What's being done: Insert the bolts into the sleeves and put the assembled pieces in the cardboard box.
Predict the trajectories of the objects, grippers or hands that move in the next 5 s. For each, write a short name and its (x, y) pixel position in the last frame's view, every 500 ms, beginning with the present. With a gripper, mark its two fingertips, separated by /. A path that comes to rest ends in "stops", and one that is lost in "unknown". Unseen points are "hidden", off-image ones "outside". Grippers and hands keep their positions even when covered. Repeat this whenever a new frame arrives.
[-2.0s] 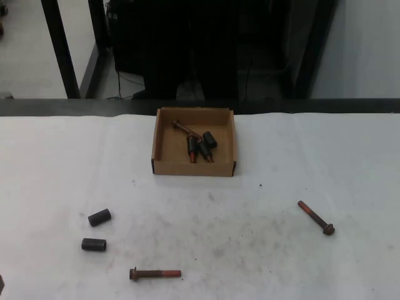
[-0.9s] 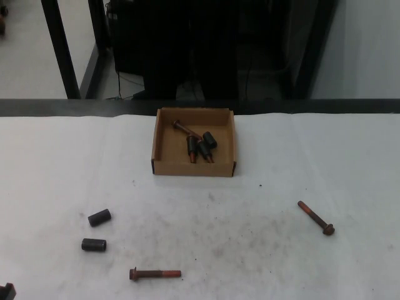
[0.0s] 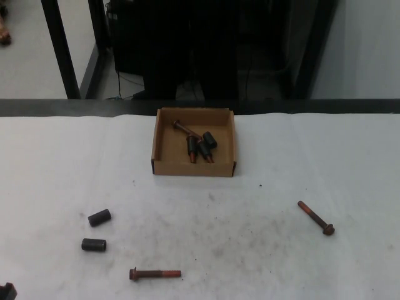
robot's left gripper: outside outside (13, 248)/(14, 248) (28, 269)/(28, 268) (47, 259)/(47, 258) (87, 242)/(87, 242) (107, 205)/(107, 204) (105, 241)/(105, 240) (105, 238)/(105, 237) (95, 233)/(95, 232) (102, 231)/(111, 217)
robot's right gripper: outside outside outside outside (352, 236)/(352, 236) (321, 245)/(321, 245) (319, 243)/(319, 242) (319, 243)/(319, 242) (320, 244)/(320, 244) (324, 252)/(324, 252) (324, 253)/(324, 253)

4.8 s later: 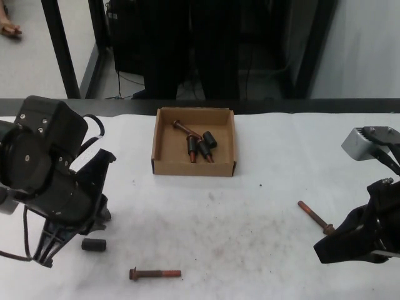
black sleeve: (94, 245) (94, 245) (94, 245) (94, 245) (91, 241) (87, 238) (85, 233) (83, 227) (81, 221) (79, 220) (77, 228)
robot's left gripper: (101, 226)/(105, 220) (93, 250)/(106, 230) (85, 260)/(98, 241) (90, 258)/(102, 238) (81, 254)/(90, 242) (80, 250)/(93, 243) (80, 222)/(94, 219) (83, 155)/(97, 155) (73, 201)/(87, 203) (74, 220)/(87, 224) (72, 232)/(85, 238)
robot's right gripper: (324, 253)/(324, 253) (324, 253)/(324, 253) (333, 248)/(334, 248) (333, 248)/(334, 248) (345, 239)/(345, 239) (338, 253)/(339, 253) (295, 247)/(295, 247) (252, 268)/(252, 268) (213, 260)/(217, 229) (178, 288)/(179, 252) (149, 280)/(151, 249)

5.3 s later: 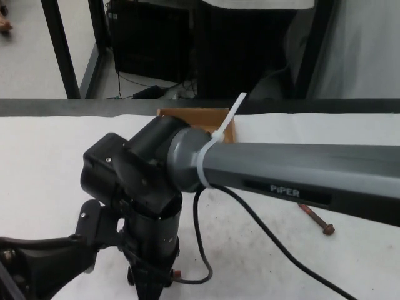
black sleeve: (76, 244) (87, 252) (91, 253) (102, 266) (116, 268) (151, 263) (165, 248) (179, 233) (188, 223) (189, 220) (191, 217)
rusty bolt: (155, 274) (155, 274) (156, 277) (162, 266) (185, 217) (188, 185) (188, 178) (187, 171) (187, 168) (187, 172) (186, 176)
robot's left gripper: (73, 249)/(84, 255) (83, 255)/(94, 263) (86, 257)/(97, 267) (97, 267)/(105, 283) (108, 257)/(114, 278) (157, 258)/(162, 277) (186, 260)/(192, 277) (184, 226)/(193, 238) (187, 226)/(195, 237) (188, 218)/(197, 229) (189, 214)/(197, 226)
robot's right gripper: (148, 288)/(150, 258) (145, 291)/(146, 266) (144, 281)/(146, 273) (143, 271)/(146, 264) (171, 211)/(175, 204) (178, 177)/(183, 171) (181, 155)/(187, 150) (182, 149)/(188, 145) (179, 156)/(184, 152) (177, 159)/(183, 155) (177, 165)/(183, 161)

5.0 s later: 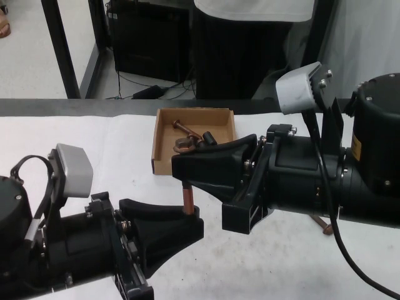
black sleeve: (191, 217) (192, 214) (193, 211) (194, 204) (193, 186) (182, 153) (174, 140) (175, 134) (176, 127) (177, 130) (176, 144)
rusty bolt: (186, 176) (188, 175) (190, 176) (191, 177) (192, 174) (183, 162) (175, 150) (175, 141) (176, 133) (177, 133) (176, 146)
robot's left gripper: (189, 214)/(197, 226) (191, 212)/(199, 223) (191, 207)/(200, 220) (186, 188)/(195, 198) (188, 182)/(196, 187) (179, 152)/(189, 152) (175, 144)/(186, 141) (187, 130)/(198, 128) (175, 120)/(186, 119) (180, 130)/(191, 129) (178, 146)/(188, 145)
robot's right gripper: (177, 165)/(183, 161) (179, 163)/(184, 159) (180, 165)/(185, 161) (181, 173)/(187, 168) (185, 170)/(190, 165) (194, 231)/(210, 218) (241, 277)/(242, 277) outside (327, 272)/(328, 272) (332, 249)/(332, 248) (339, 213)/(339, 213)

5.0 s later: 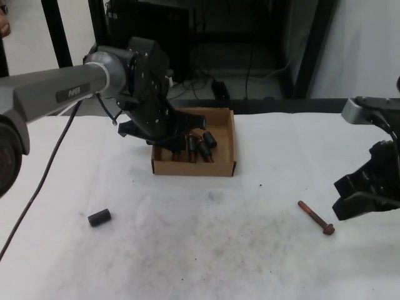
rusty bolt: (316, 218) (316, 218) (316, 218) (316, 218) (316, 218) (316, 218) (319, 217) (310, 221) (297, 224) (286, 230) (242, 227)
robot's left gripper: (178, 146)/(188, 145) (176, 147)/(195, 146) (164, 137)/(184, 134) (157, 110)/(177, 108) (146, 155)/(161, 159) (132, 209)/(141, 214) (91, 198)/(106, 215) (88, 205)/(104, 222) (90, 211)/(104, 229) (95, 221)/(102, 231) (108, 223)/(117, 229)
robot's right gripper: (339, 213)/(339, 213) (341, 214)/(356, 210) (337, 232)/(358, 228) (329, 231)/(350, 226) (322, 220)/(342, 213) (319, 227)/(338, 219) (310, 225)/(326, 219) (311, 224)/(316, 222) (293, 235)/(297, 234) (289, 225)/(294, 224) (243, 244)/(248, 244)

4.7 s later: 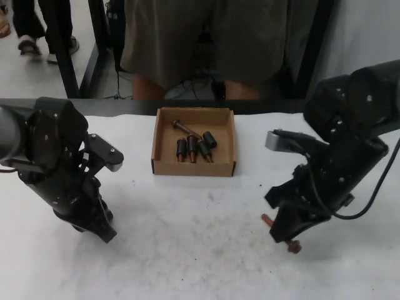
black sleeve: (102, 218) (110, 213) (115, 205) (110, 209) (128, 225) (144, 235) (143, 234) (138, 232) (122, 228) (112, 225) (107, 224)
rusty bolt: (281, 233) (217, 223) (197, 217) (210, 240) (210, 231) (191, 247) (158, 299) (152, 296) stops
robot's left gripper: (97, 221)/(104, 229) (115, 232)/(124, 236) (113, 205)/(122, 212) (95, 212)/(105, 222) (134, 234)/(143, 248) (136, 234)/(145, 249) (134, 232)/(143, 247) (133, 231)/(142, 246) (113, 222)/(123, 235) (100, 223)/(109, 239) (98, 220)/(107, 236)
robot's right gripper: (280, 237)/(285, 236) (210, 236)/(216, 237) (190, 218)/(196, 221) (199, 230)/(205, 234) (202, 217)/(205, 225) (197, 207)/(206, 229) (212, 243)/(229, 266) (237, 289)/(246, 282) (245, 277)/(245, 239) outside/(215, 267) (186, 282)/(181, 249)

